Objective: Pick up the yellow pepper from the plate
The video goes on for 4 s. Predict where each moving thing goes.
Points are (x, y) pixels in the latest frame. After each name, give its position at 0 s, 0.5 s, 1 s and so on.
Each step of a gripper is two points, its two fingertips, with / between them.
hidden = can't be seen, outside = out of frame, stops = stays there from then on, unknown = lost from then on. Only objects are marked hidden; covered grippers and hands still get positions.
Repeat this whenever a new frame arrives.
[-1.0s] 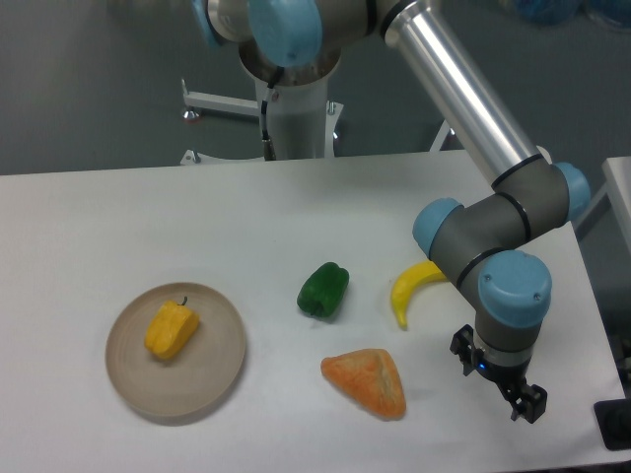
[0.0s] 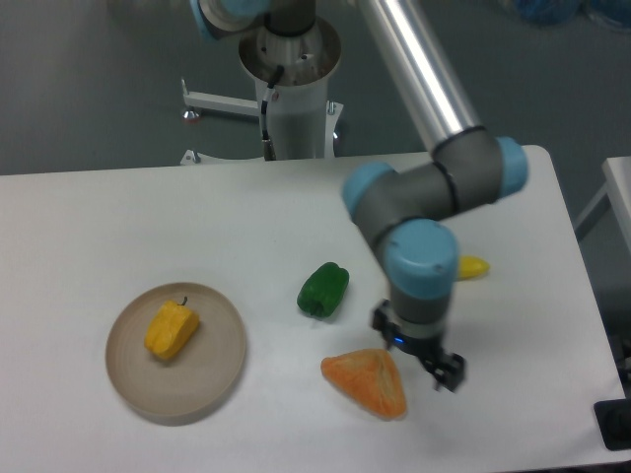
yellow bell pepper: (172, 330) (172, 330) (172, 330) (172, 330) (172, 330) (172, 330) (172, 331) (224, 335) (333, 330)
gripper: (443, 387)/(397, 350) (328, 327)/(279, 300) (239, 316)/(189, 296) (213, 320)/(166, 298) (201, 325)/(156, 302) (197, 325)/(152, 302) (183, 323)/(167, 314) (233, 326)/(216, 317) (349, 324)/(331, 313)

